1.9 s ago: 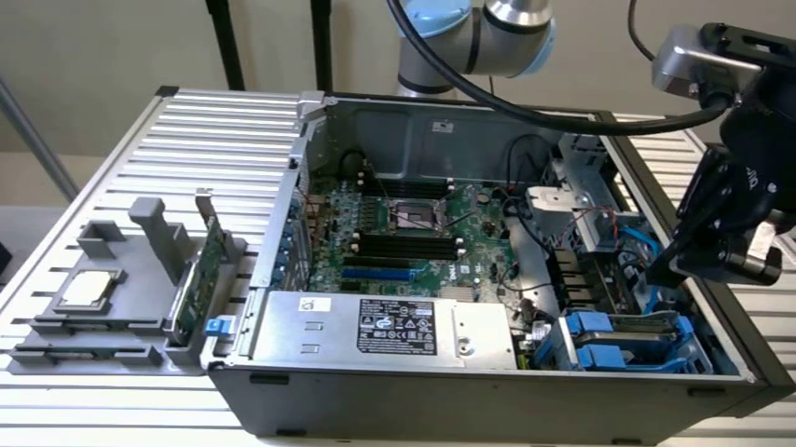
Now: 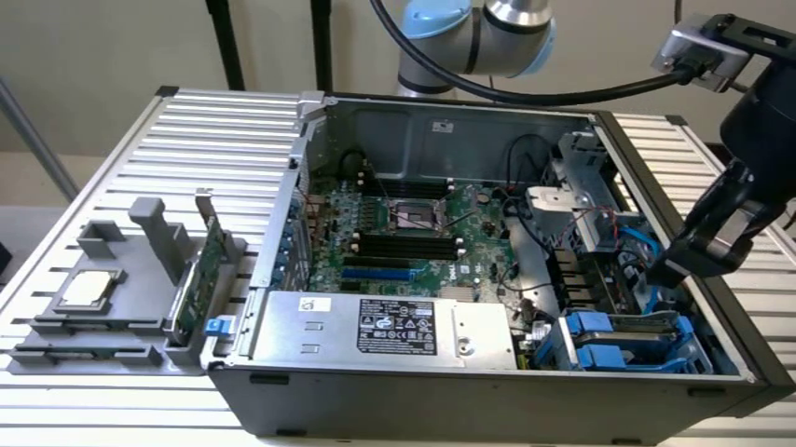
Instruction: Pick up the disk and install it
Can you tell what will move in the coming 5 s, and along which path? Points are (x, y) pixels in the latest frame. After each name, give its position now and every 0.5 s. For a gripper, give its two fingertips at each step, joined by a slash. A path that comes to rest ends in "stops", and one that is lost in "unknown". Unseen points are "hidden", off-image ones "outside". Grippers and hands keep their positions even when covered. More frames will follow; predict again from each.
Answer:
black robot gripper: (649, 276)/(653, 282) (649, 276)/(653, 282) (650, 274)/(654, 280) (651, 272)/(655, 279) (656, 269)/(660, 275) (661, 266)/(665, 272) (667, 264)/(671, 270) (669, 264)/(673, 270) stops

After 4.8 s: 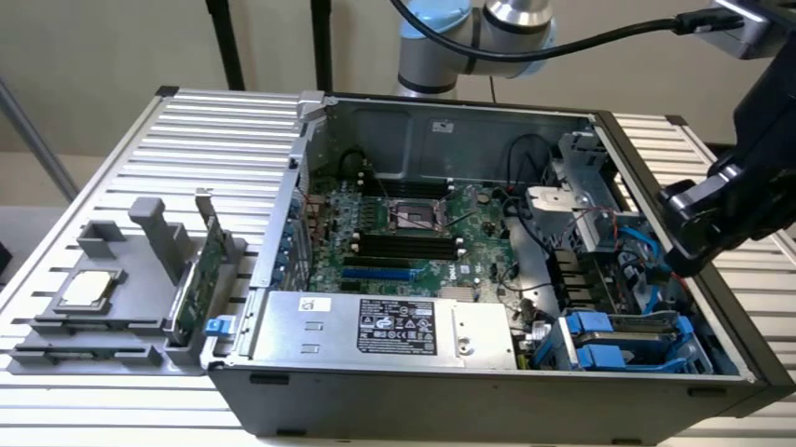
black robot gripper: (672, 264)/(677, 271) (672, 265)/(677, 271) (674, 266)/(679, 273) (676, 268)/(681, 274) (675, 271)/(680, 277) (673, 275)/(679, 281) (671, 278)/(678, 284) (669, 282)/(677, 288) (670, 281)/(678, 287) (669, 282)/(677, 289) (665, 288)/(673, 294)

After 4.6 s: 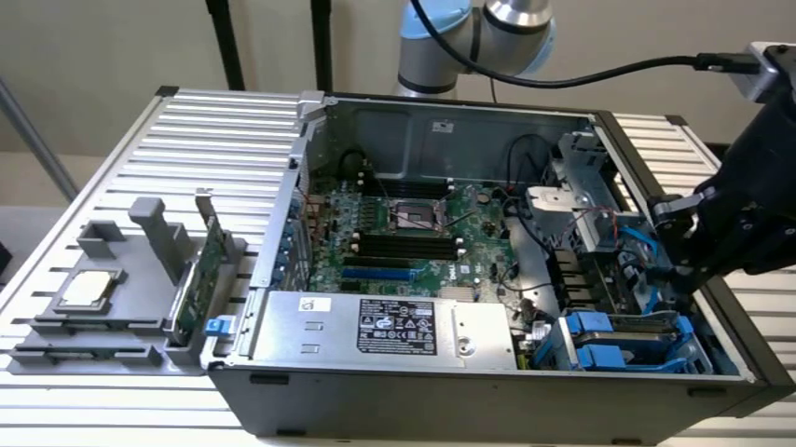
black robot gripper: (669, 283)/(677, 289) (664, 288)/(671, 294) (654, 284)/(667, 293) (645, 281)/(668, 293) (638, 281)/(672, 294) (639, 285)/(673, 300) (639, 286)/(675, 303) (639, 287)/(675, 306) (639, 290)/(676, 310) stops

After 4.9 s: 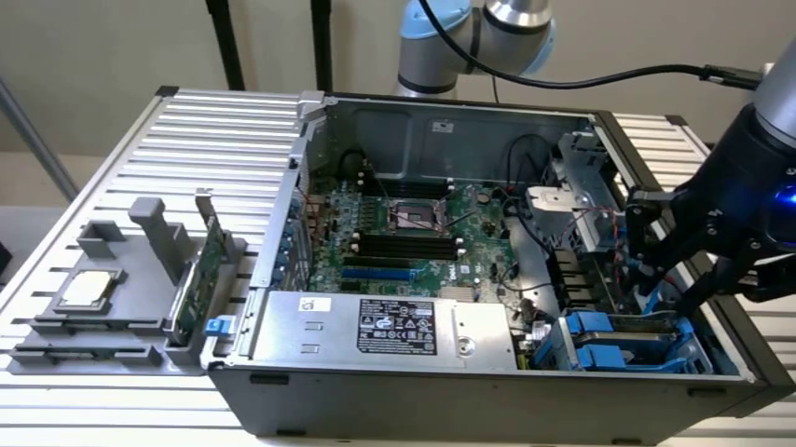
black robot gripper: (641, 292)/(678, 313) (647, 286)/(688, 308) (650, 287)/(693, 310) (651, 291)/(695, 314) (651, 296)/(695, 319) (649, 300)/(693, 323) (651, 304)/(694, 327) (658, 306)/(699, 330) (663, 309)/(699, 330) (667, 311)/(697, 330) (672, 314)/(694, 330)

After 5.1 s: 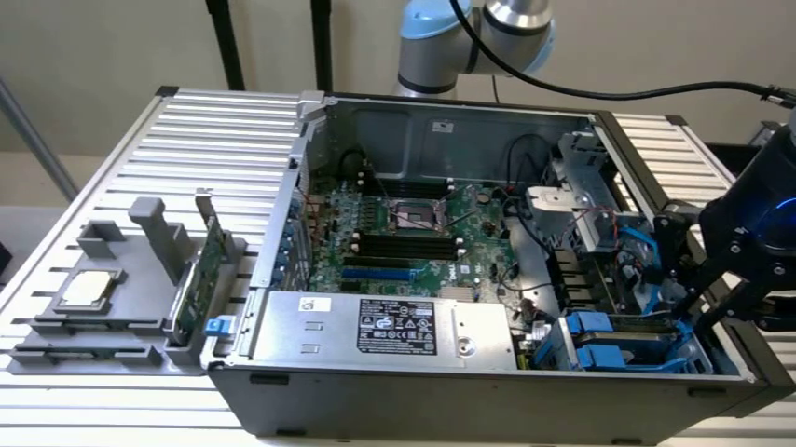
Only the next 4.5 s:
black robot gripper: (673, 314)/(694, 330) (673, 315)/(692, 330) (674, 316)/(690, 329) (675, 318)/(688, 329) (675, 319)/(686, 328) (675, 317)/(685, 326) (672, 317)/(682, 326) (667, 318)/(677, 327) (660, 319)/(670, 328) (653, 318)/(663, 328)

